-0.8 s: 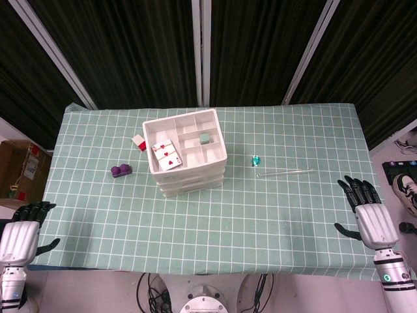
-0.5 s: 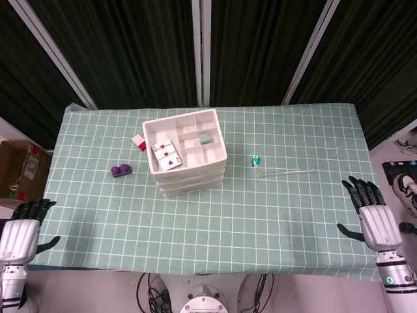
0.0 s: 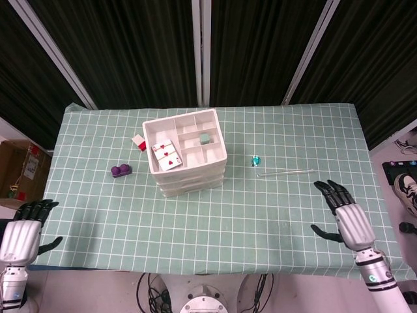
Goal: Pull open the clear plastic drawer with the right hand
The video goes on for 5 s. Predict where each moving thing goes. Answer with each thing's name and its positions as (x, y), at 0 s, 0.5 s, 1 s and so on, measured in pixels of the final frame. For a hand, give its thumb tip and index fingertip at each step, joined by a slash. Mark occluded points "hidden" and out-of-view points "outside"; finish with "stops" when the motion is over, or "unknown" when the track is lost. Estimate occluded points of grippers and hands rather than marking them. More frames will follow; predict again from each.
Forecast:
clear plastic drawer: (188, 170) (188, 170) (188, 170) (188, 170) (188, 171) (188, 174) (189, 177) (189, 177) (190, 182) (197, 201) (197, 202)
green and white tube: hidden hidden hidden hidden hidden hidden hidden hidden hidden (212, 191) (220, 207)
right robot hand: (311, 226)/(314, 183) (234, 228)/(228, 190) (209, 218)/(202, 186) (191, 212)/(184, 184) (190, 212)/(181, 187) (194, 218)/(184, 191) (205, 226)/(193, 192) (218, 214)/(206, 184) (218, 208)/(207, 191) (227, 222)/(216, 210) (233, 224)/(212, 191)

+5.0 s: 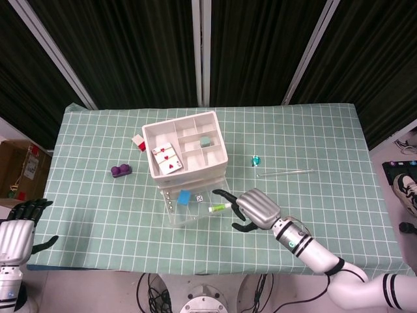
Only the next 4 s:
small white die: (199, 198) (199, 198) (199, 198) (199, 198) (199, 199) (224, 221) (221, 229) (216, 230) (214, 231)
right robot hand: (233, 224)/(212, 191) (211, 209)/(200, 191) (203, 203)/(197, 193) (202, 202)/(198, 194) (202, 202)/(198, 195) (228, 222)/(224, 216) (230, 233)/(218, 220) (275, 227)/(268, 201) (321, 219)/(321, 183)

